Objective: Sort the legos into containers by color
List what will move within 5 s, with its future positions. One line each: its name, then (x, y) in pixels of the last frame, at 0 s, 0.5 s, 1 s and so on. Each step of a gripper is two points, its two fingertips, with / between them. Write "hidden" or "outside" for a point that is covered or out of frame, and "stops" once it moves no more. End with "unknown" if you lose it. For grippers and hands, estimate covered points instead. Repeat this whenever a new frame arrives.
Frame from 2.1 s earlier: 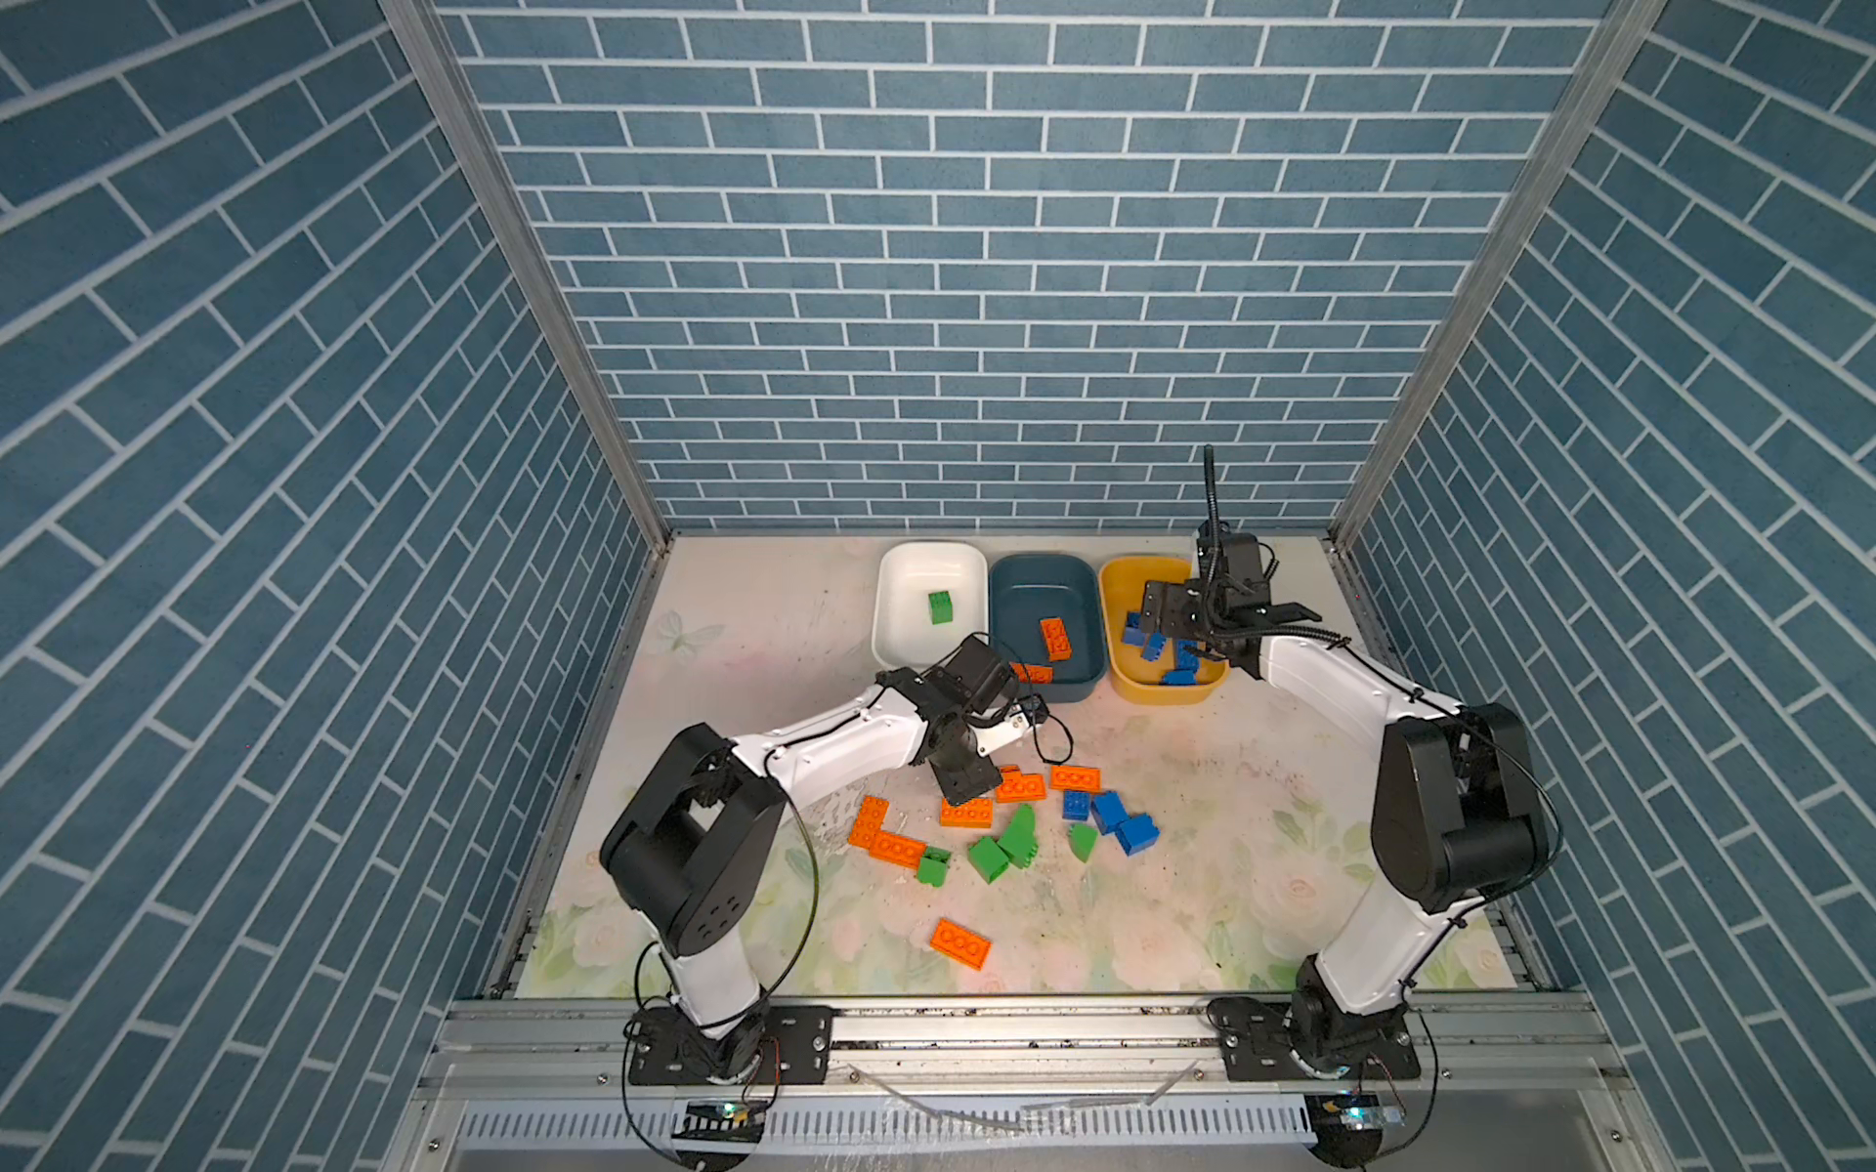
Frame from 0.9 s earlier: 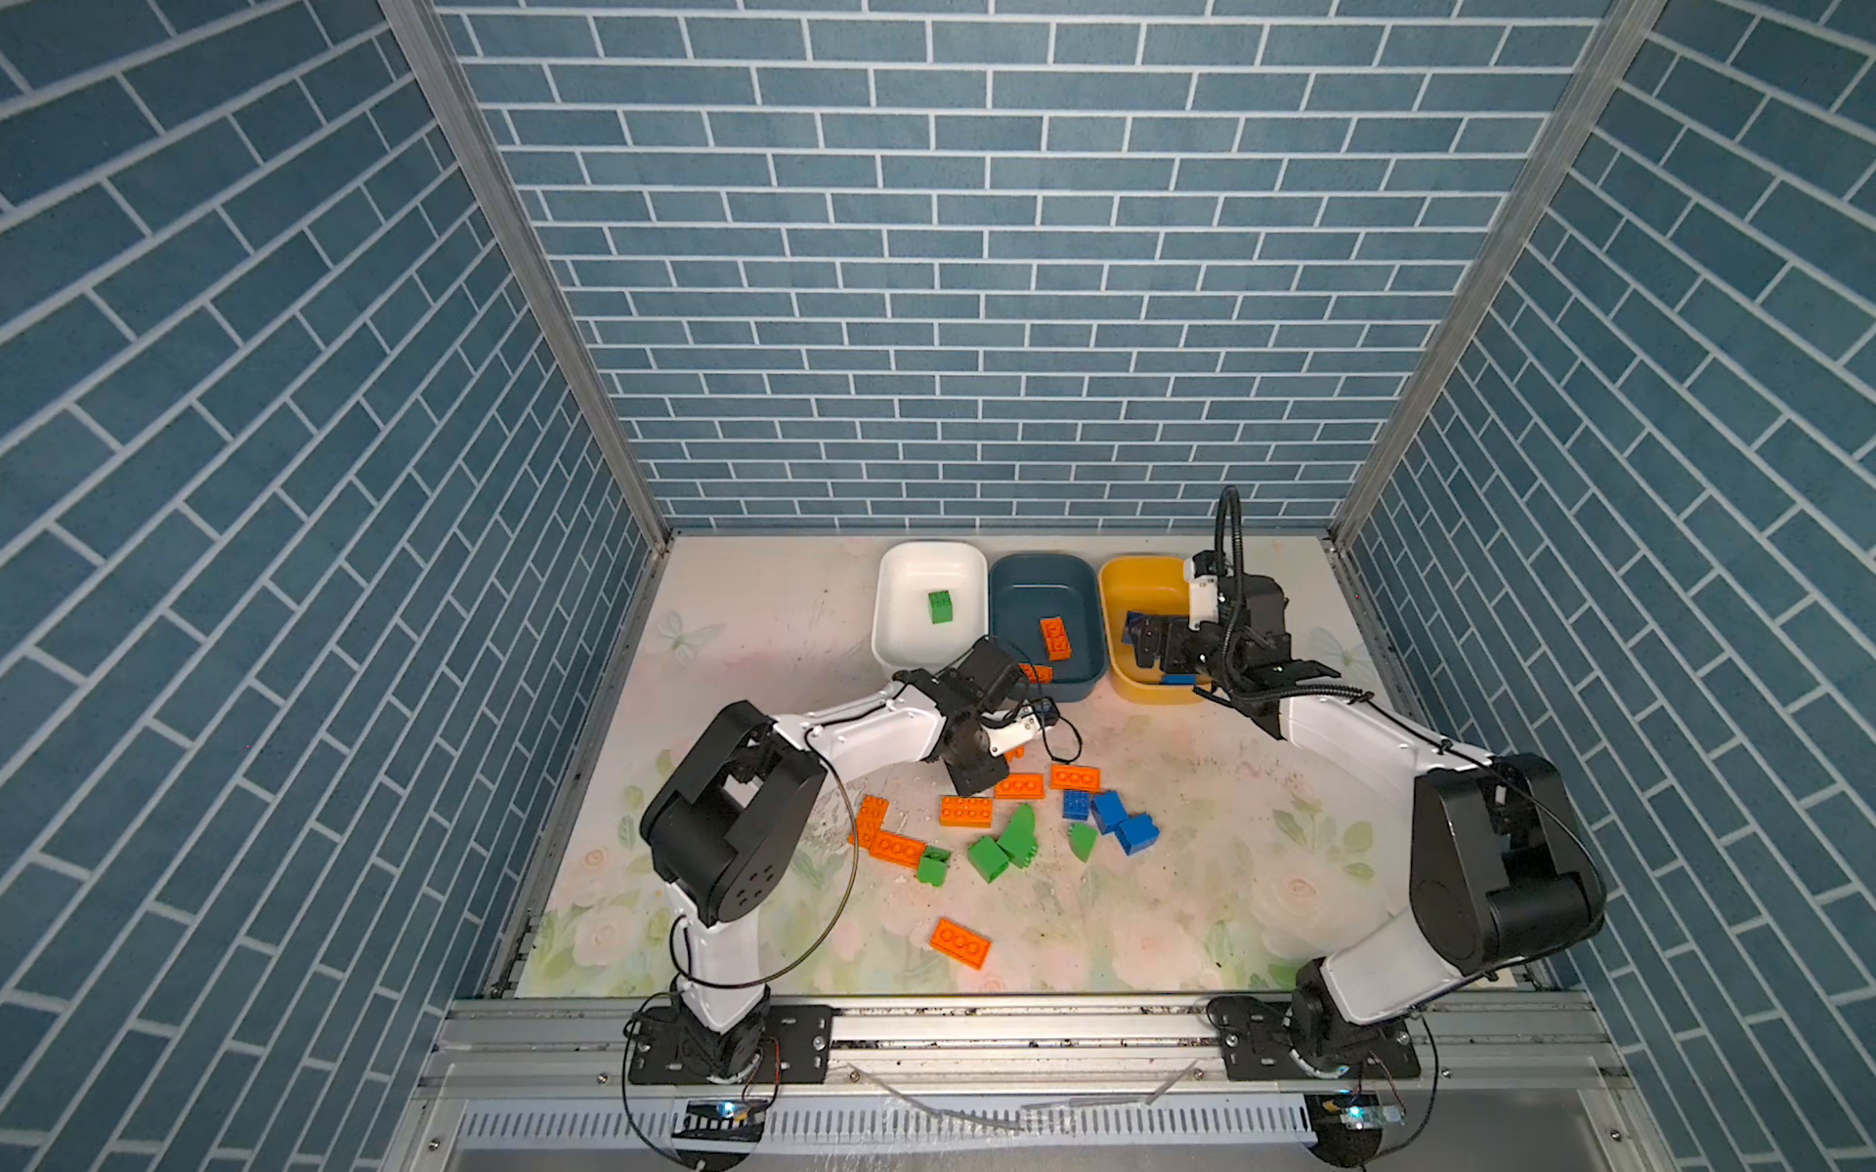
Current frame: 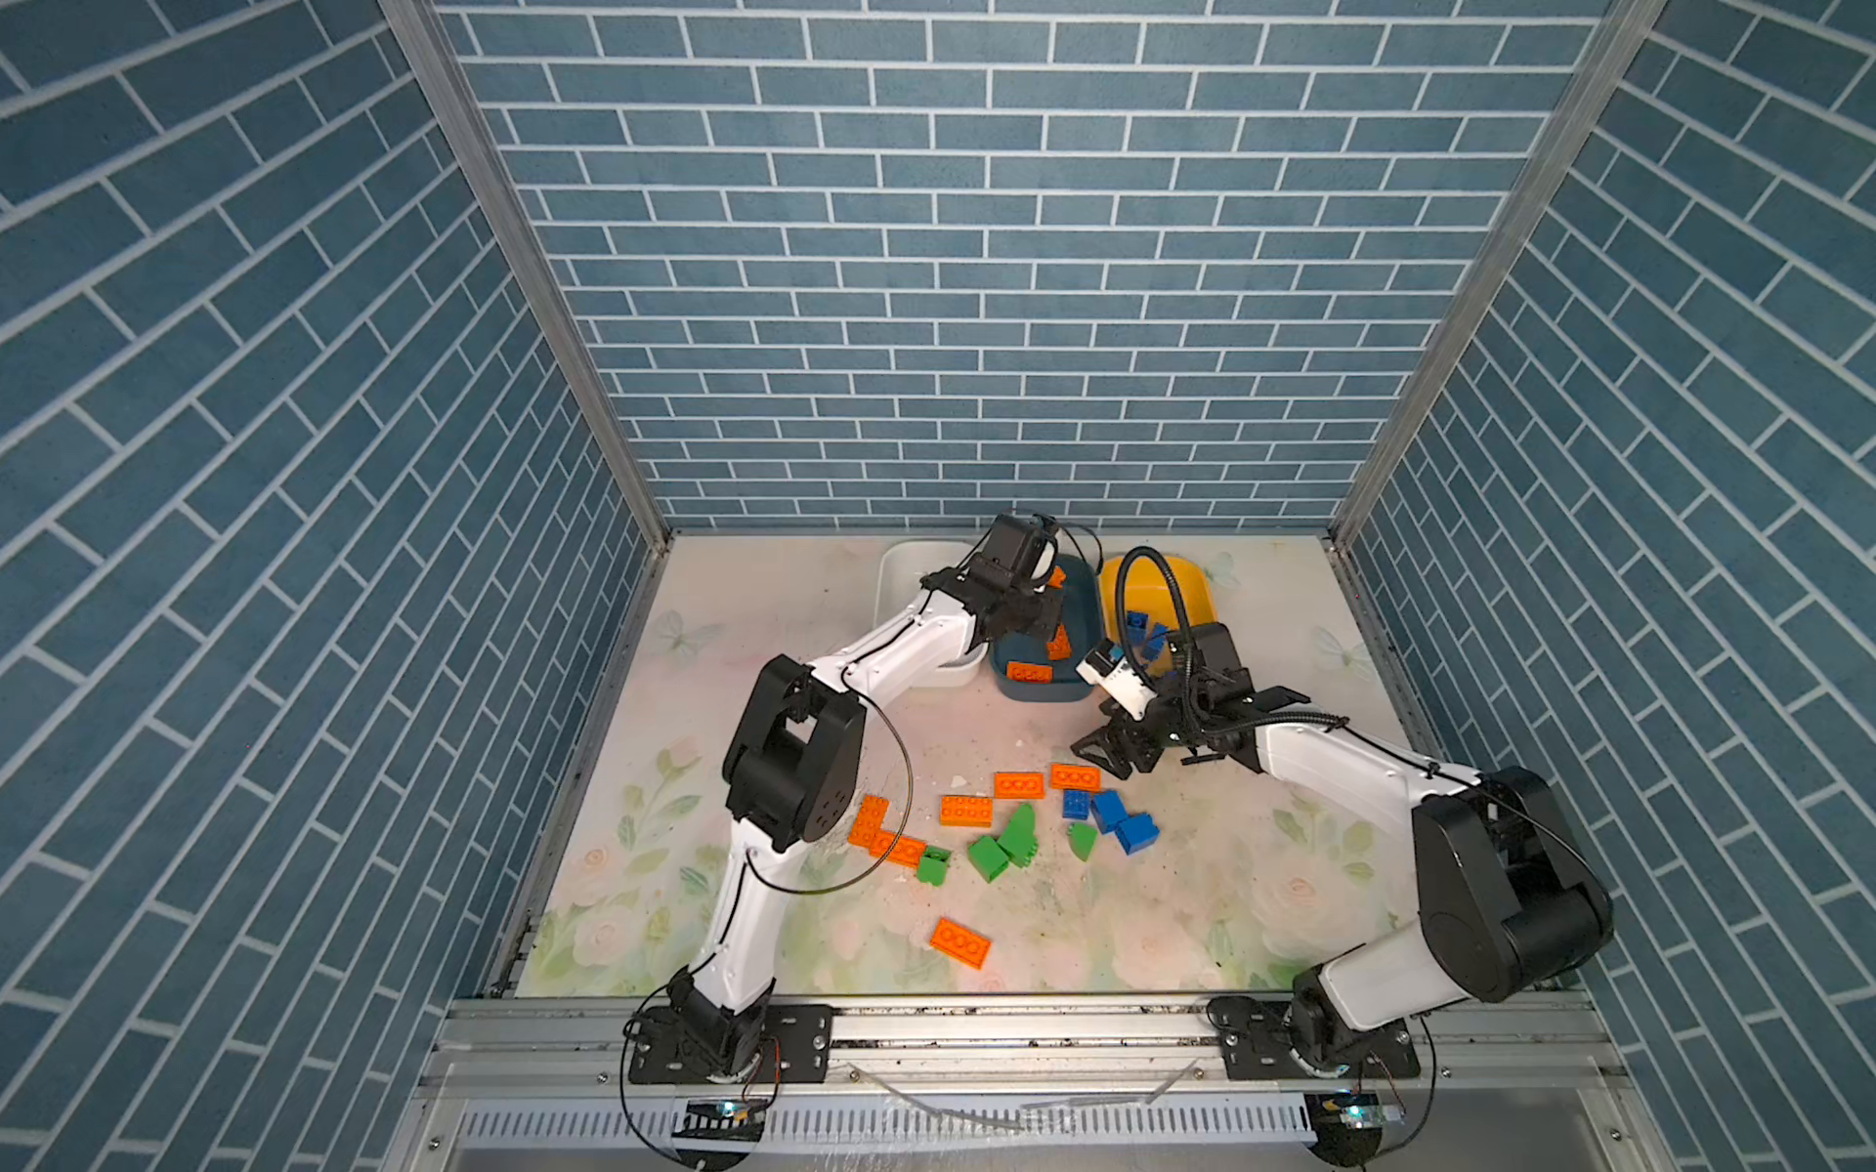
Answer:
orange lego brick: (1055, 583) (1027, 615) (1014, 630) stops
orange lego brick: (1076, 776) (1076, 776) hidden hidden hidden hidden (1038, 650) hidden hidden (1023, 595) (1023, 595)
robot's left gripper: (1045, 605)/(1053, 607) (1018, 617)/(1055, 614) (1005, 590)/(1058, 586) (905, 613)/(971, 604) (864, 616)/(931, 602) (861, 616)/(928, 601) (842, 628)/(910, 611) (832, 687)/(901, 668) (860, 750)/(932, 745) (901, 865)/(951, 875) (914, 863)/(952, 874)
robot's right gripper: (1073, 750)/(1099, 714) (1062, 794)/(1078, 751) (1057, 799)/(1068, 753) (1053, 798)/(1058, 752) (1056, 791)/(1059, 756) (1060, 788)/(1062, 764) (1033, 711)/(1038, 691) (1030, 603)/(1045, 593) (1014, 589)/(1055, 574) (1027, 584)/(1087, 568) (1033, 585)/(1094, 568)

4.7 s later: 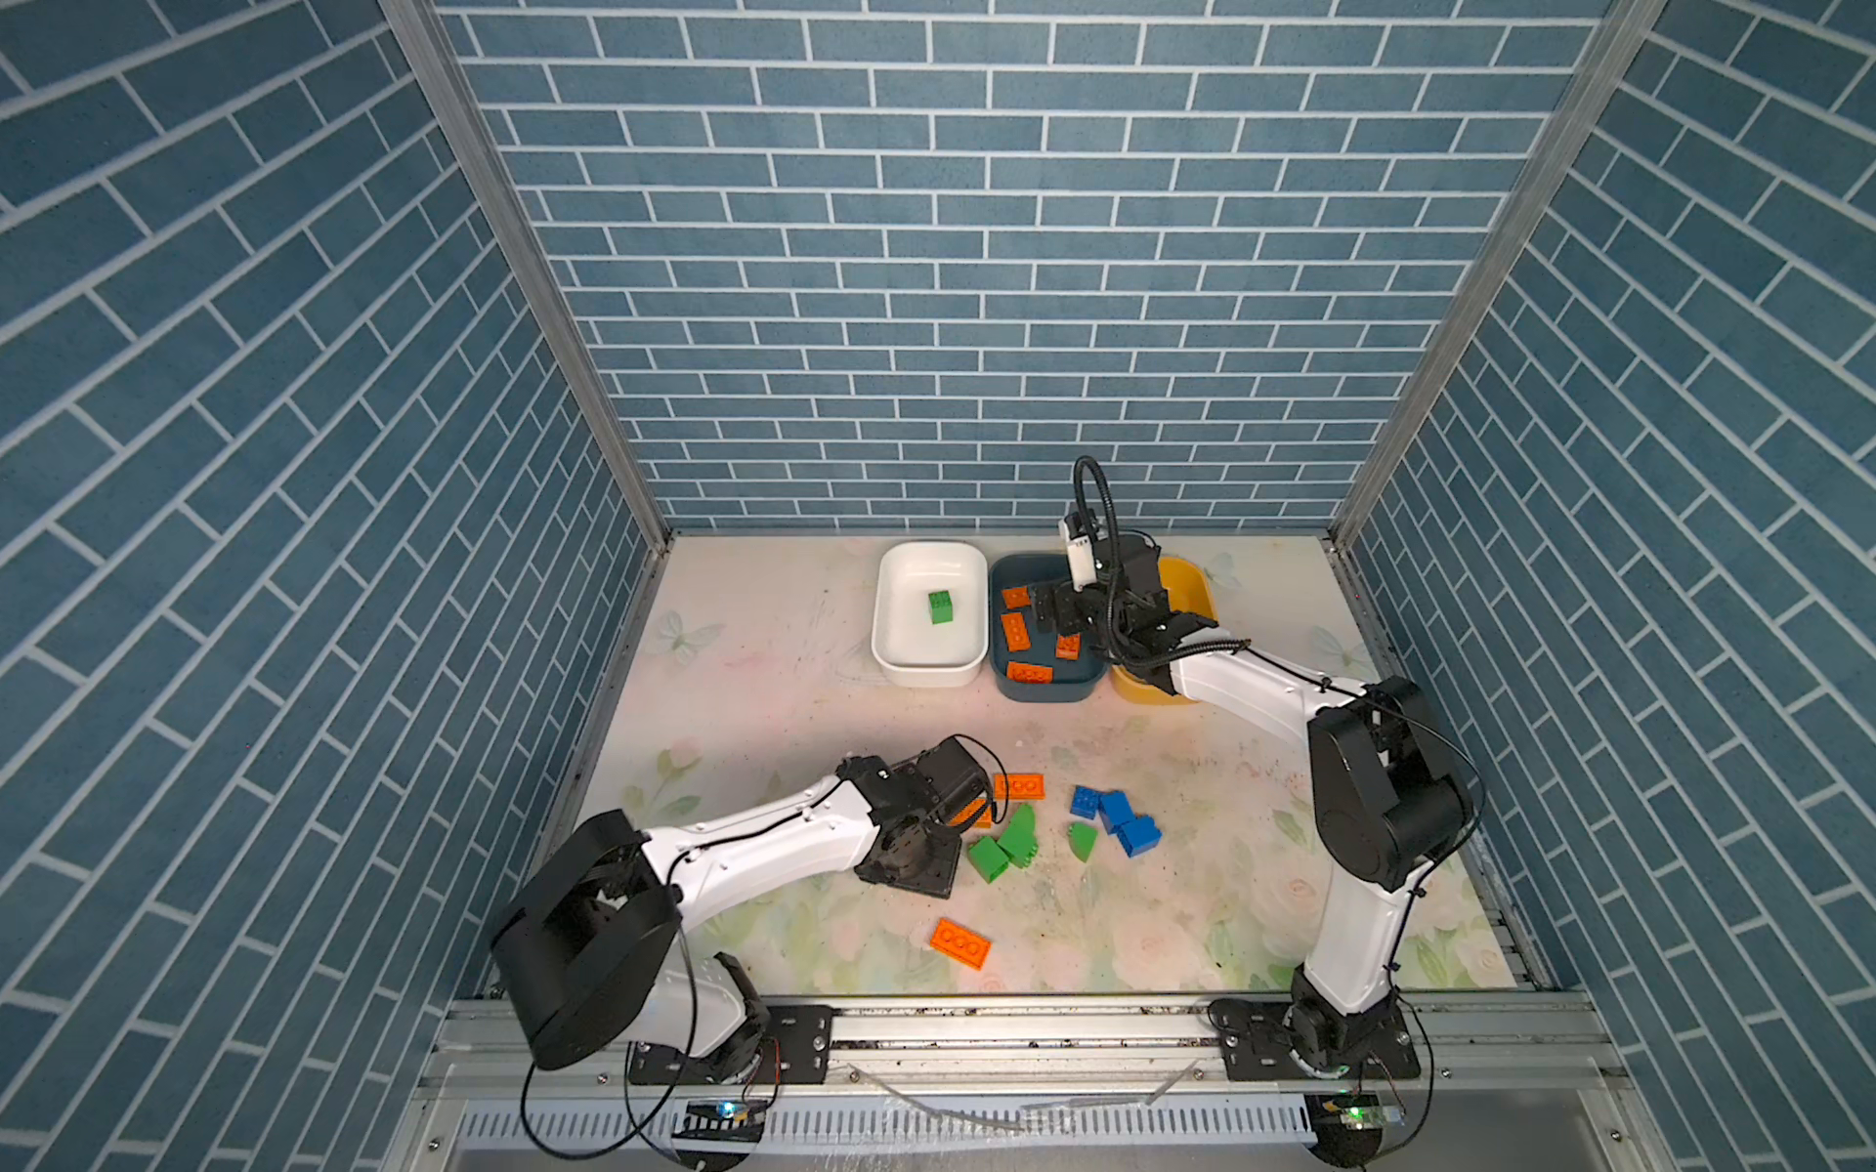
robot's left gripper: (901, 870)/(944, 880) (925, 858)/(963, 870) (934, 854)/(966, 865) (935, 802)/(959, 810) (926, 635)/(948, 635) (914, 611)/(945, 611) (881, 629)/(942, 626) (811, 672)/(881, 655) (767, 697)/(835, 668) (758, 716)/(826, 685) (783, 717)/(848, 684)
robot's right gripper: (1029, 587)/(1089, 571) (1033, 582)/(1095, 565) (1034, 582)/(1094, 565) (1039, 593)/(1100, 576) (1079, 576)/(1147, 573) (1105, 600)/(1176, 597) (1057, 636)/(1114, 612) (977, 786)/(998, 733) (948, 842)/(953, 787) (959, 825)/(960, 794) (963, 808)/(964, 787)

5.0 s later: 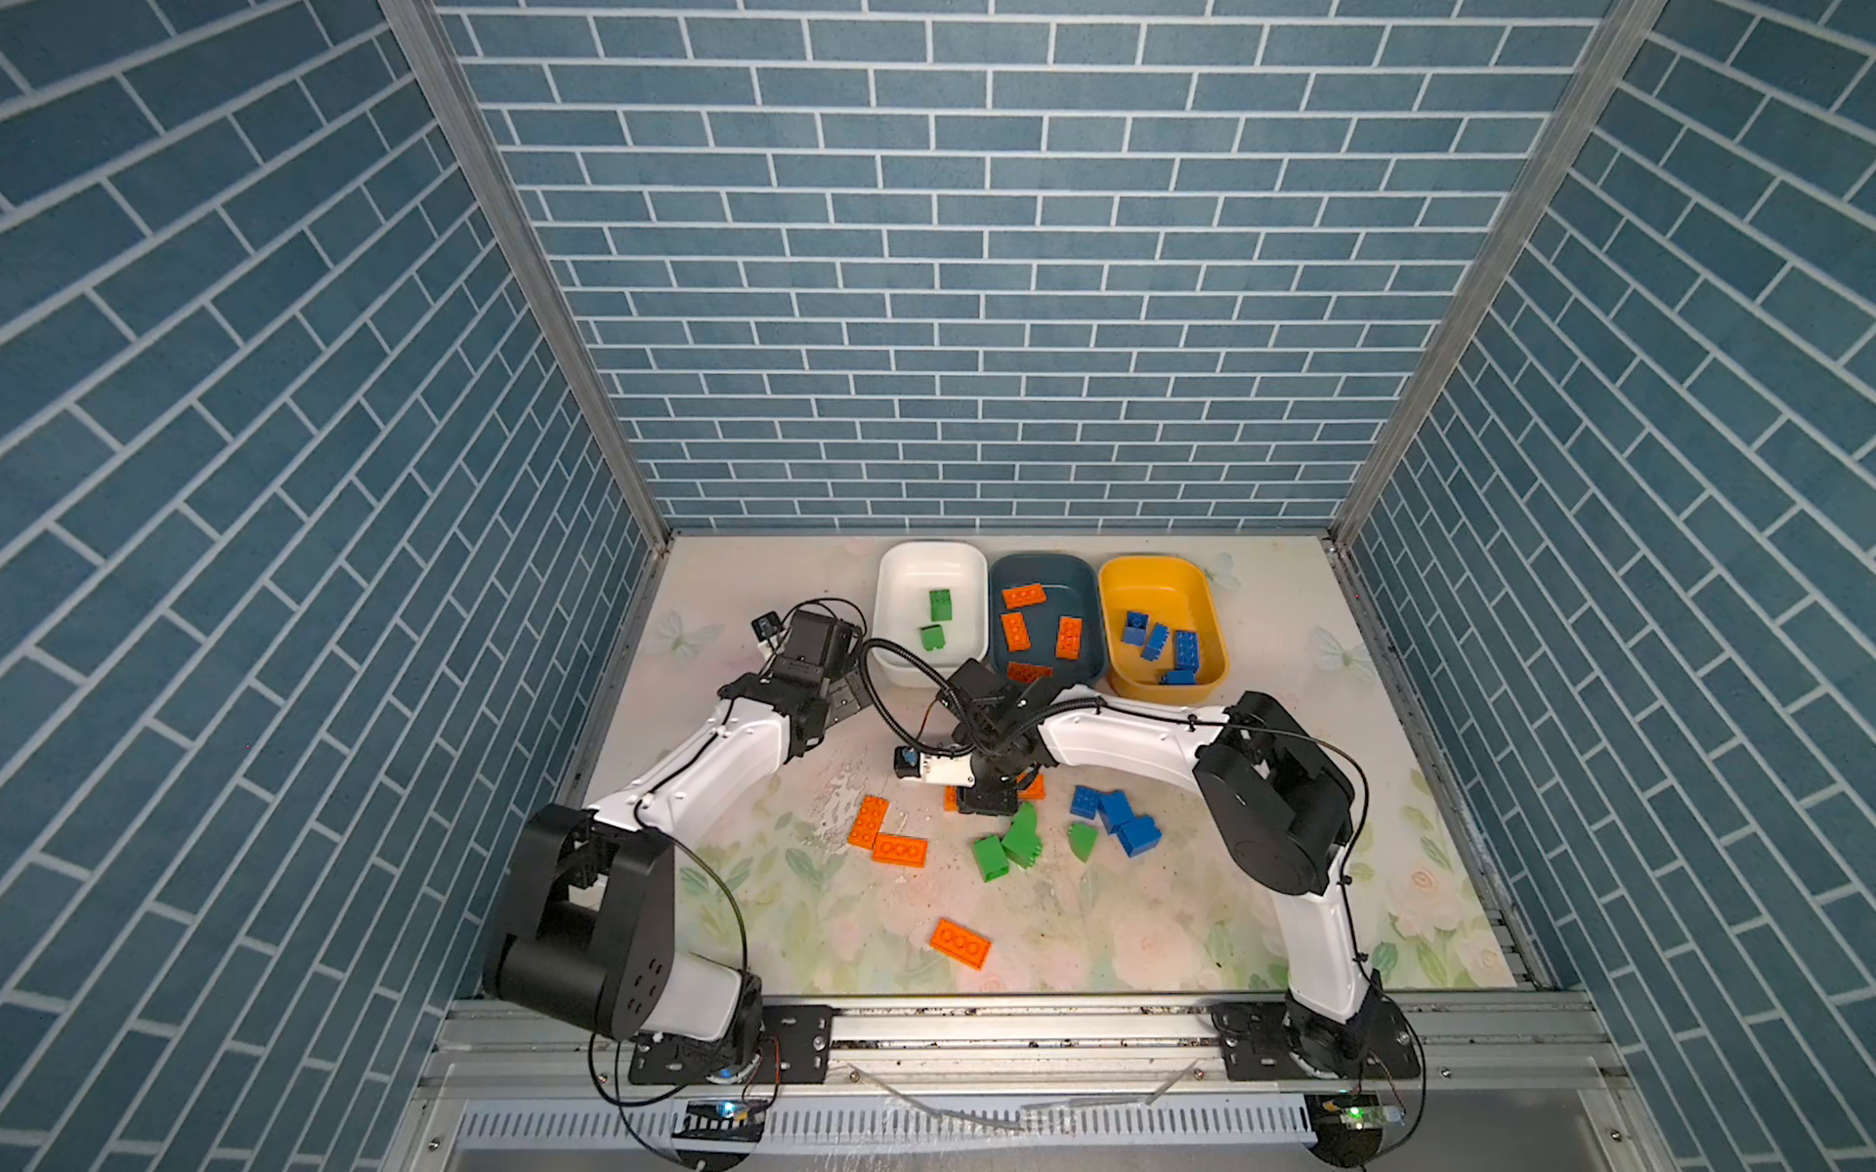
orange lego brick: (970, 800) (982, 697) (1044, 618) hidden (1029, 636) (1029, 636) (1029, 636) (1029, 636) (1029, 636) hidden (1029, 636)
orange lego brick: (868, 820) (868, 820) (868, 820) (868, 820) (868, 820) (865, 820) (867, 808) hidden (1000, 633) (1038, 648) (1052, 668)
robot's left gripper: (783, 717)/(848, 684) (802, 712)/(867, 680) (823, 724)/(888, 696) (829, 785)/(897, 767) (843, 816)/(894, 809) (850, 826)/(883, 826) (859, 812)/(882, 811) (903, 712)/(925, 709) (994, 628)/(1014, 625) (1016, 636)/(1061, 632) (945, 623)/(1012, 613)
robot's right gripper: (963, 808)/(964, 787) (974, 704)/(982, 686) (1017, 604)/(1032, 597) (1026, 606)/(1046, 602) (1025, 599)/(1063, 592) (1019, 583)/(1076, 572) (1035, 567)/(1095, 562) (1051, 600)/(1111, 597) (1058, 660)/(1116, 657) (1051, 692)/(1105, 677) (1038, 773)/(1072, 728)

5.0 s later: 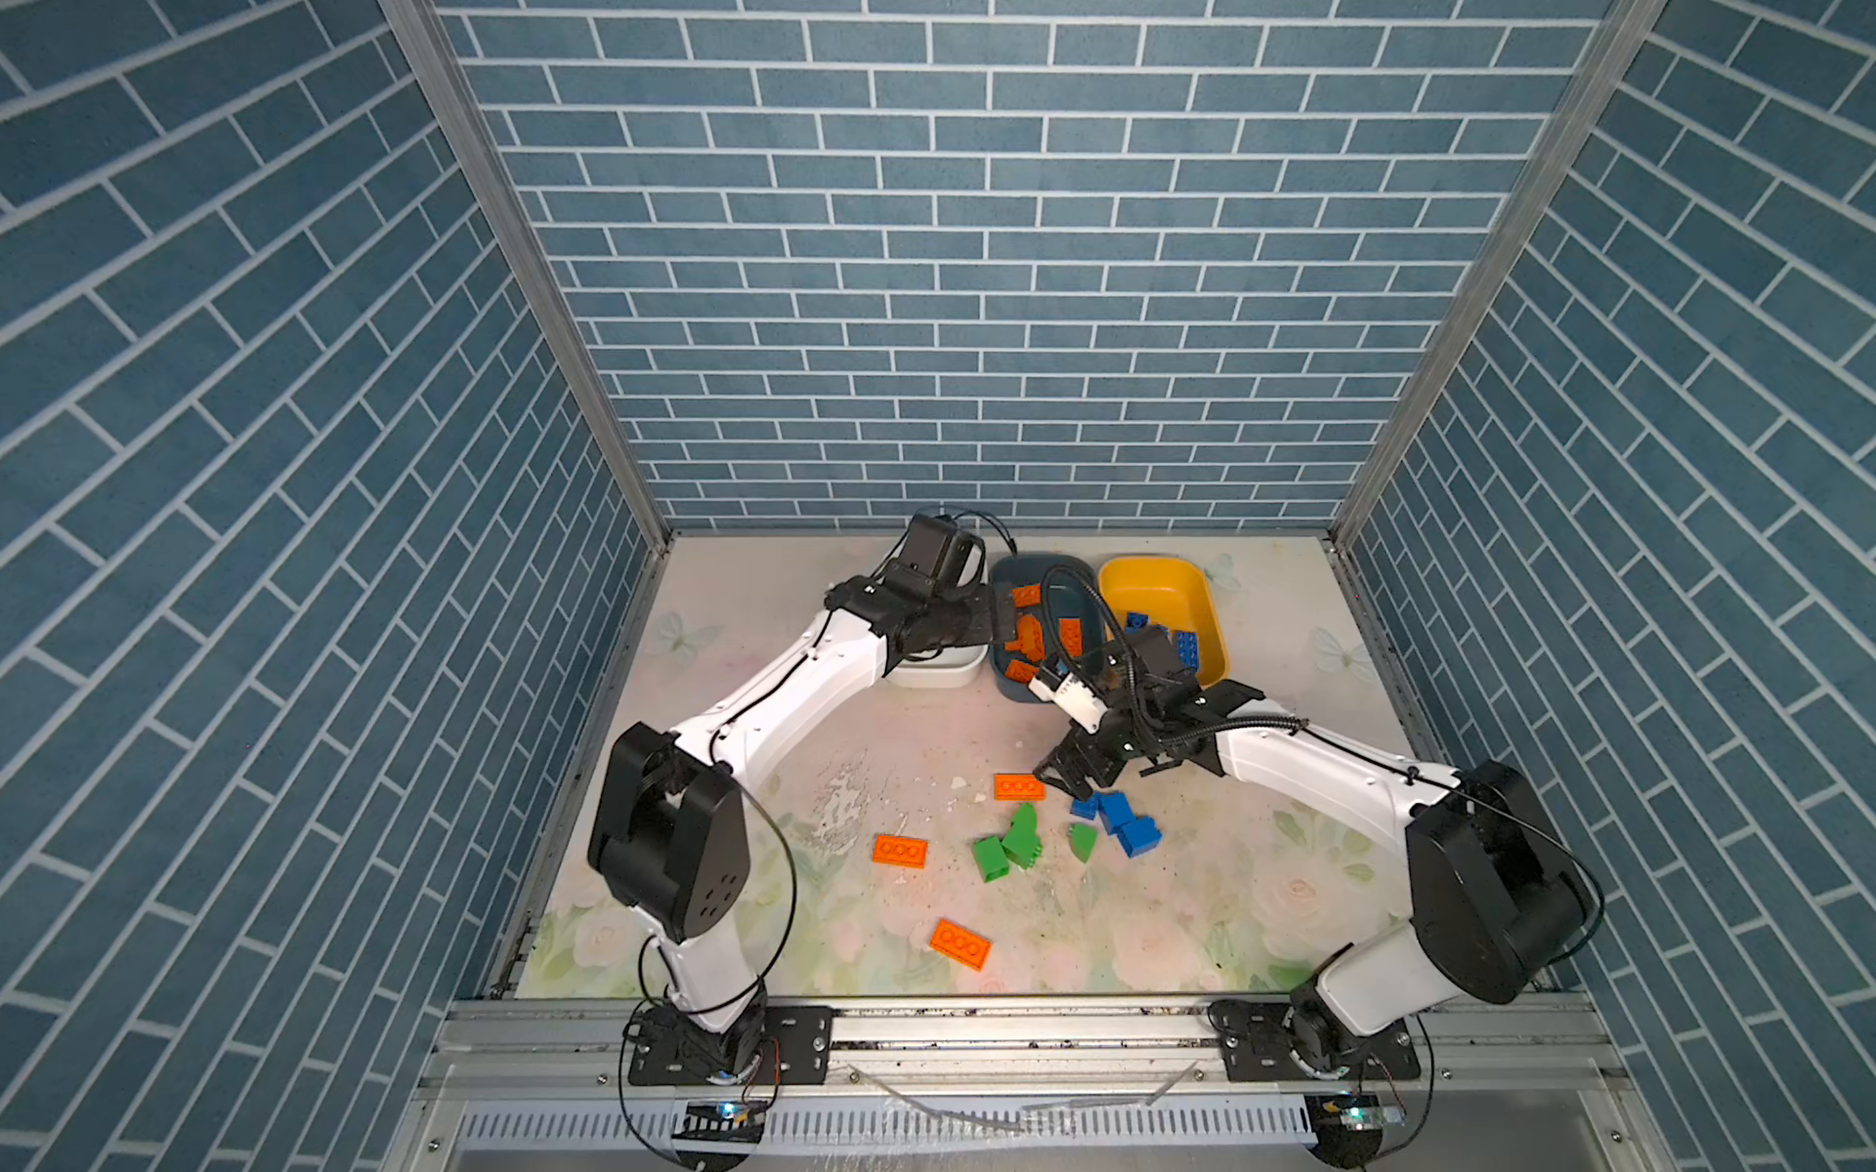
orange lego brick: (1017, 785) (1017, 785) (1017, 785) (1017, 785) (1014, 780) (1016, 726) (1037, 651) (1056, 626) stops
robot's left gripper: (945, 623)/(1012, 613) (869, 644)/(937, 623) (861, 647)/(929, 626) (857, 650)/(926, 628) (855, 660)/(923, 639) (856, 661)/(924, 640) (853, 669)/(921, 648) (880, 705)/(948, 697) (947, 799)/(1009, 831) (979, 829)/(1013, 893) (988, 849)/(1006, 887)
robot's right gripper: (1038, 773)/(1072, 728) (1064, 816)/(1078, 761) (1045, 815)/(1048, 771) (1028, 802)/(1027, 769) (1013, 797)/(1012, 773) (1009, 782)/(1008, 762) (1031, 653)/(1043, 638) (1040, 613)/(1057, 606) (1032, 619)/(1085, 604) (1055, 611)/(1117, 597) (1095, 609)/(1164, 601)

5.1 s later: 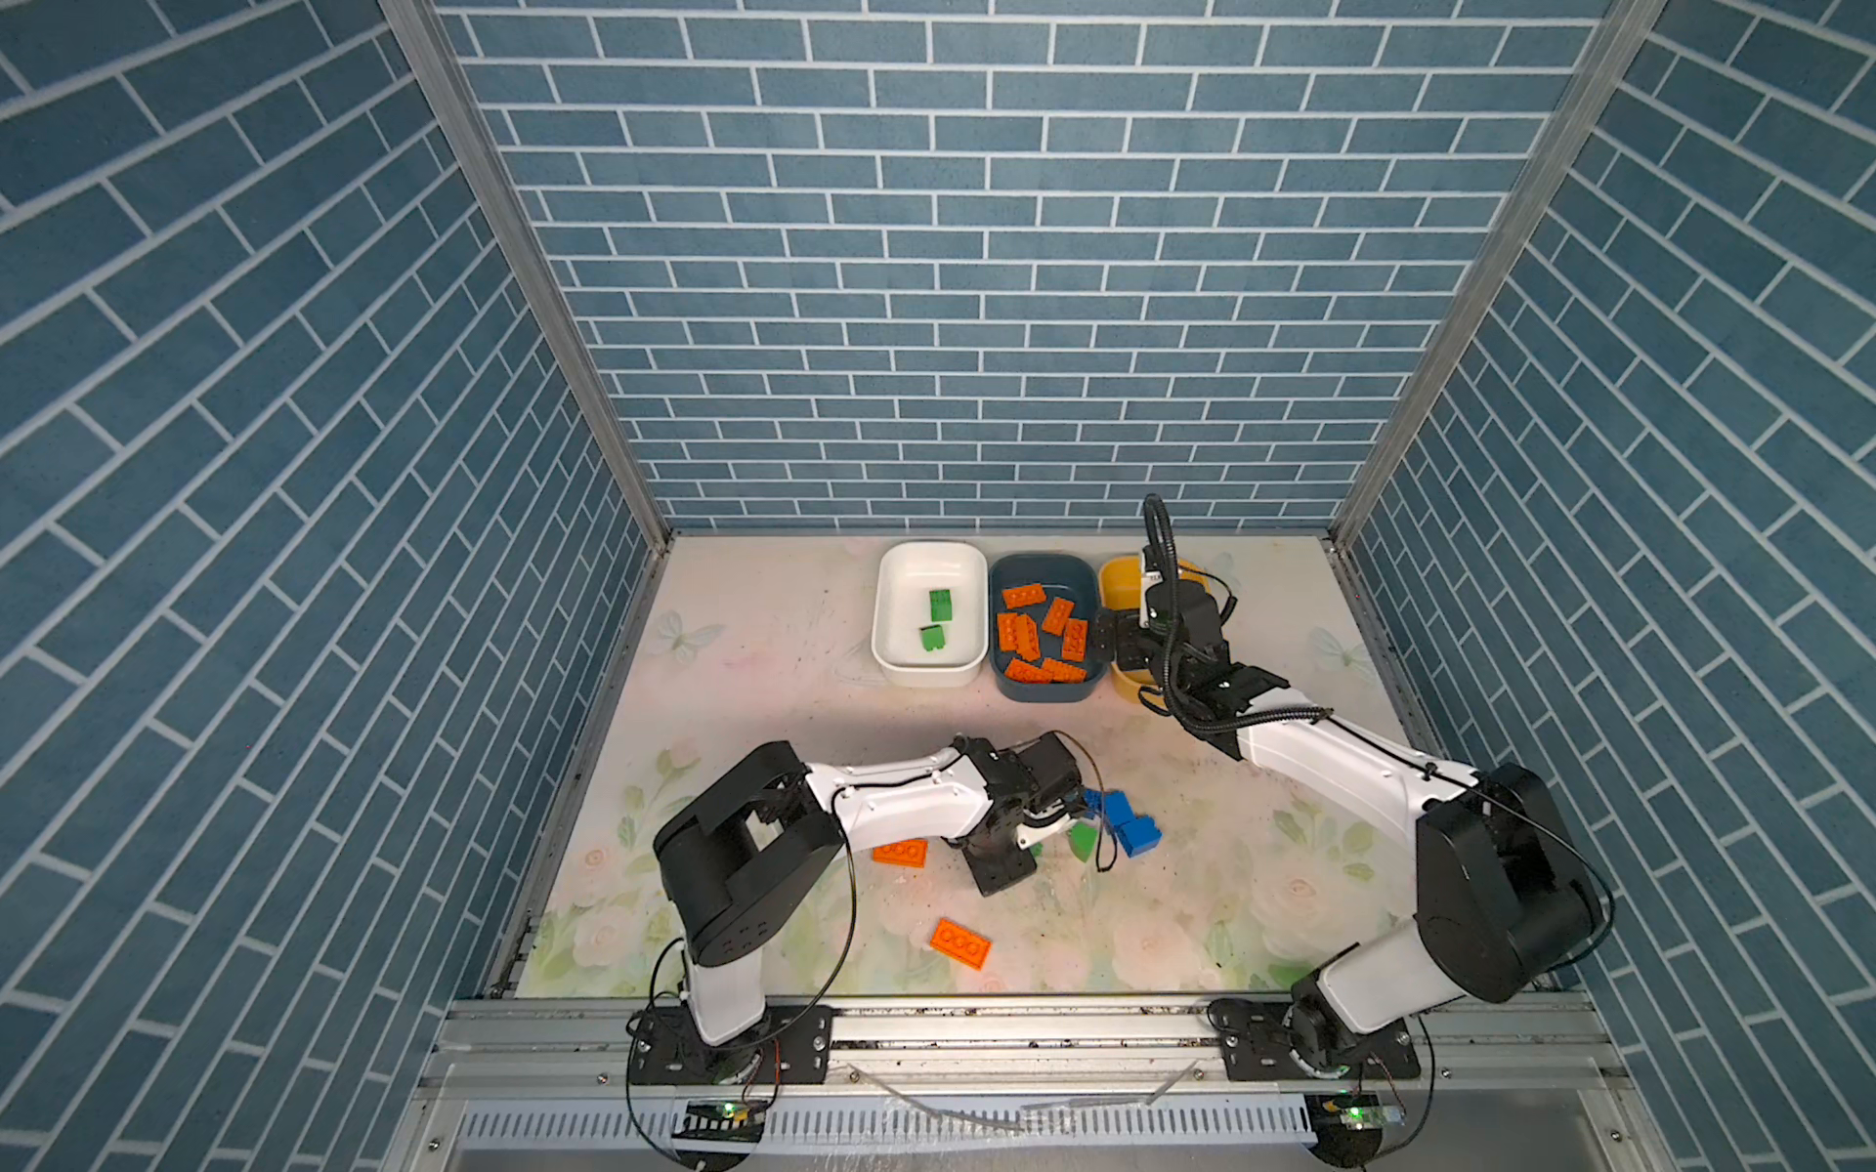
blue lego brick: (1114, 809) (1114, 809) (1114, 809) (1114, 809) (1114, 809) hidden hidden hidden hidden hidden (1169, 612)
robot's left gripper: (990, 851)/(1005, 883) (981, 804)/(1002, 828) (965, 705)/(992, 716) (928, 613)/(956, 609) (901, 605)/(935, 592) (900, 616)/(952, 594) (906, 618)/(961, 593) (903, 621)/(957, 592) (898, 605)/(953, 577) (893, 614)/(950, 589) (885, 618)/(944, 596)
robot's right gripper: (1107, 609)/(1178, 605) (1110, 636)/(1178, 631) (1096, 693)/(1155, 686) (1096, 757)/(1141, 751) (1097, 808)/(1130, 802) (1100, 821)/(1125, 811) (1115, 793)/(1135, 784) (1139, 715)/(1161, 712) (1176, 629)/(1197, 631) (1168, 587)/(1187, 587) (1157, 585)/(1190, 586)

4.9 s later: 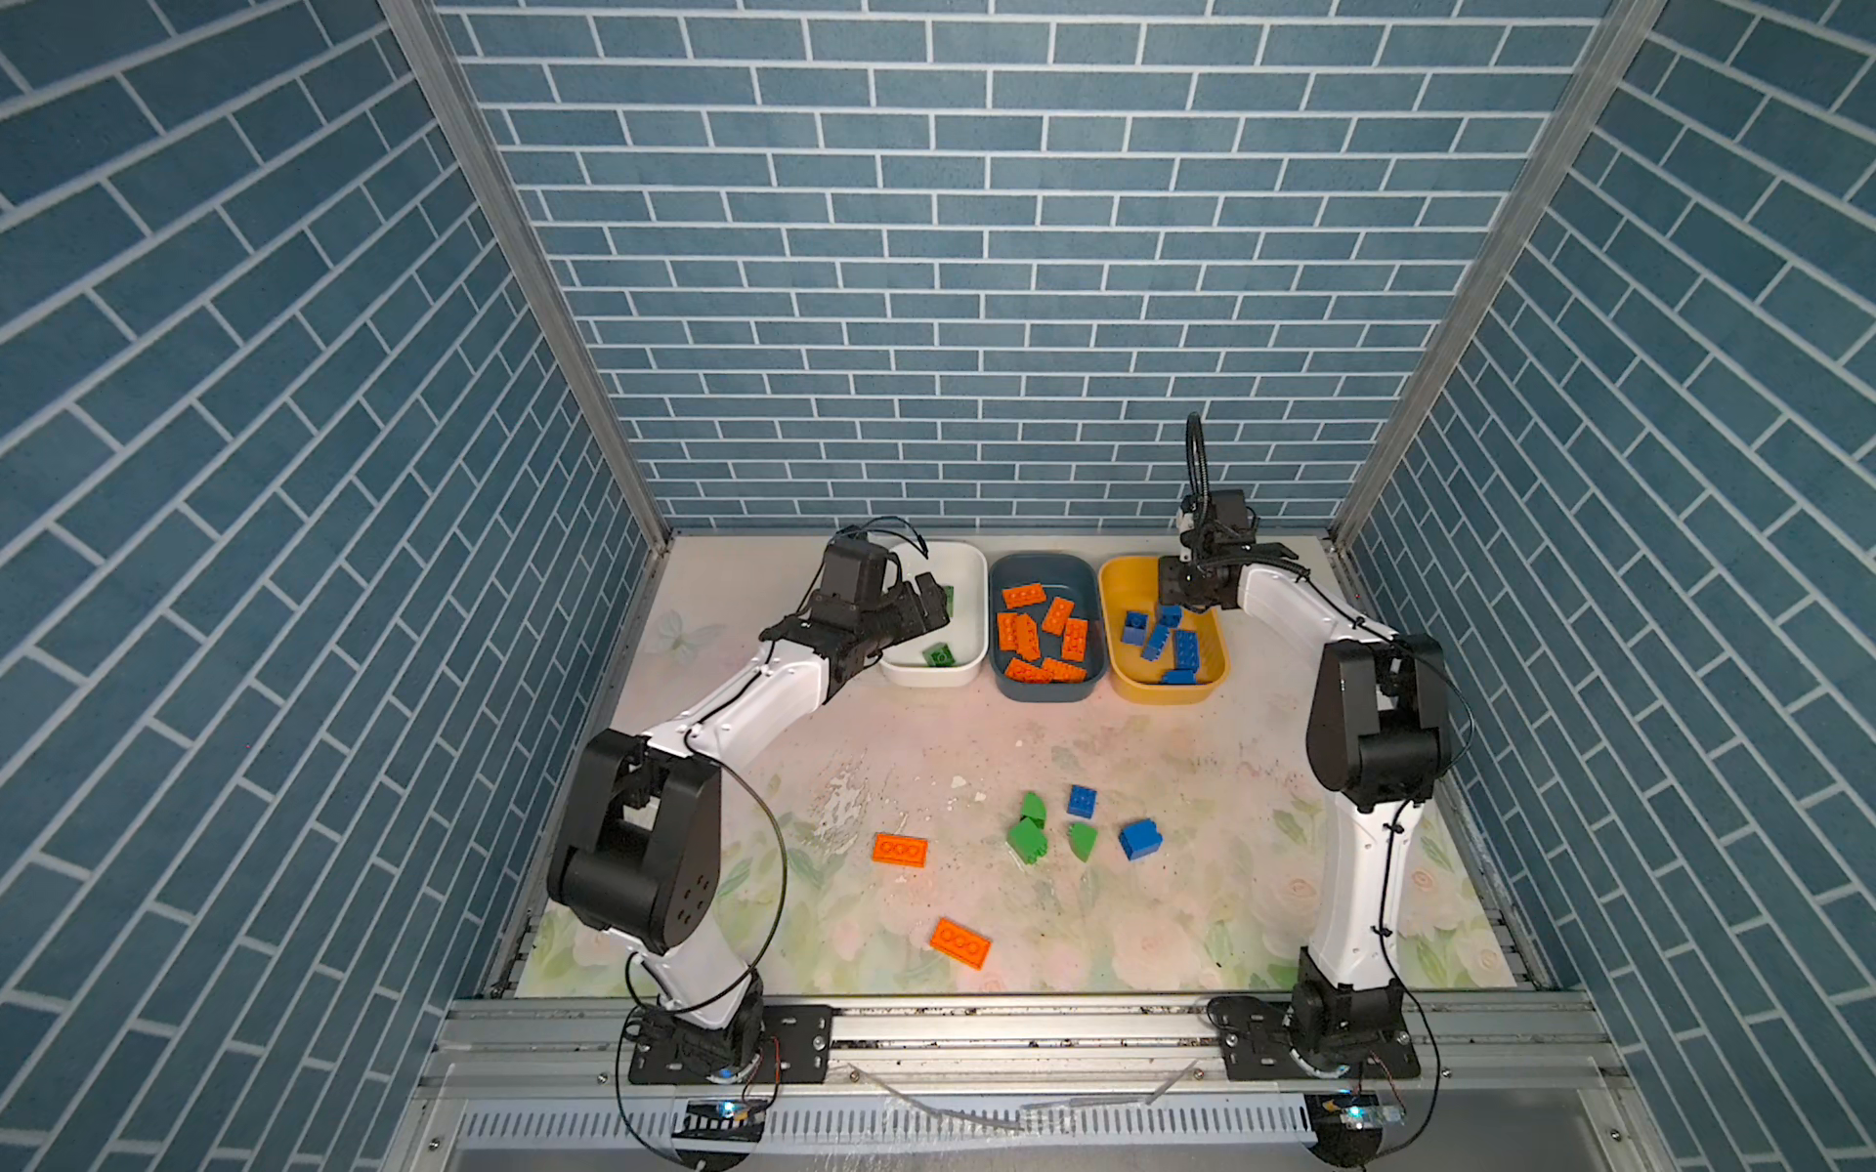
small blue lego brick: (1082, 800) (1082, 800) (1082, 800) (1082, 800) hidden hidden hidden hidden (1140, 671) stops
robot's left gripper: (885, 617)/(944, 594) (885, 617)/(945, 596) (887, 620)/(953, 607) (882, 626)/(949, 614) (883, 629)/(949, 617) (889, 636)/(955, 626) (896, 638)/(960, 628) (902, 643)/(966, 636) (928, 655)/(993, 659) (966, 711)/(1029, 738) (1028, 782)/(1073, 819)
robot's right gripper: (1158, 583)/(1189, 583) (1142, 603)/(1203, 606) (1100, 679)/(1160, 675) (1071, 776)/(1115, 770) (1069, 803)/(1100, 797) (1092, 773)/(1112, 769) (1143, 657)/(1163, 660) (1130, 644)/(1152, 647) (1122, 629)/(1167, 636) (1138, 616)/(1200, 630) (1146, 603)/(1208, 620)

